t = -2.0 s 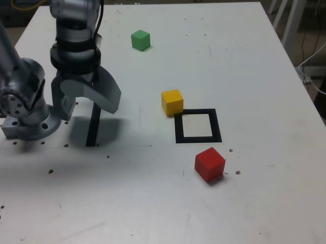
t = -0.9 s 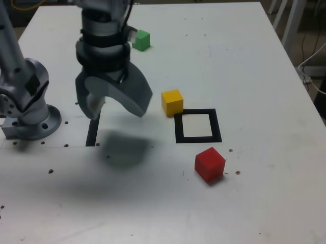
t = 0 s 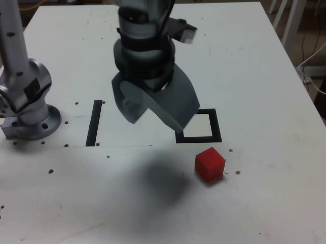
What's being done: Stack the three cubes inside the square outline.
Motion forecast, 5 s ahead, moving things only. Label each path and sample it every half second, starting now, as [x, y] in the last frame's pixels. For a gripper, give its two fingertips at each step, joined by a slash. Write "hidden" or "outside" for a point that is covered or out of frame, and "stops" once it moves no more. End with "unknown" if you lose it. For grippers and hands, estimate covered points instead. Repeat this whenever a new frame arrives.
red cube: [210, 165] [210, 165] [210, 165] [210, 165] [210, 165] [203, 154] [198, 142] [197, 127] [196, 117] stops
gripper: [187, 139]/[142, 116] [213, 167]/[170, 135] [226, 185]/[187, 151] [224, 188]/[191, 157] [209, 176]/[197, 165] [208, 175]/[196, 165] [201, 146]/[188, 139] [204, 135]/[190, 131] [201, 125]/[187, 122] [201, 122]/[187, 120] [207, 125]/[188, 122]

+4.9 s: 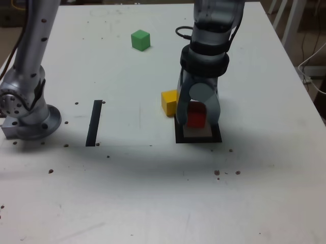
yellow cube: [172, 103] [172, 102] [171, 102] [171, 101] [171, 101] [171, 101] [171, 101] [166, 96] [176, 77] [186, 87] [195, 97]
gripper: [203, 123]/[189, 121] [226, 130]/[185, 124] [222, 101]/[177, 99] [187, 92]/[145, 93] [189, 100]/[151, 100] [182, 109]/[159, 108] [174, 107]/[162, 106] [169, 102]/[157, 102] [181, 83]/[168, 82] [196, 93]/[182, 91] [200, 104]/[186, 101]

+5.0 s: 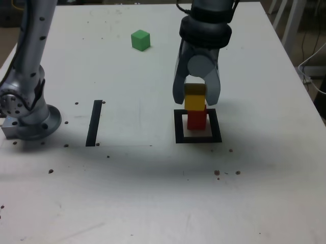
yellow cube: [195, 97] [196, 99] [197, 100] [199, 102] stops
gripper: [200, 104]/[186, 101] [201, 108]/[188, 105] [203, 108]/[189, 105] [212, 111]/[190, 106] [222, 112]/[187, 105] [213, 81]/[169, 75] [185, 60]/[145, 57] [162, 44]/[127, 45] [156, 38]/[127, 41] [157, 39]/[131, 41] [144, 46]/[133, 46]

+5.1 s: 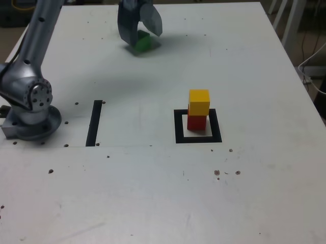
green cube: [141, 40] [140, 41] [144, 40] [164, 41] [181, 50] [191, 62] [199, 73] [201, 78] [200, 83] [200, 87] [201, 87]
gripper: [142, 46]/[133, 46] [139, 48]/[131, 47] [143, 46]/[134, 46] [167, 46]/[156, 45] [185, 59]/[173, 58] [196, 70]/[183, 68] [205, 82]/[191, 79] [203, 88]/[190, 85] [202, 93]/[189, 90] [226, 98]/[186, 88] [222, 81]/[176, 72]

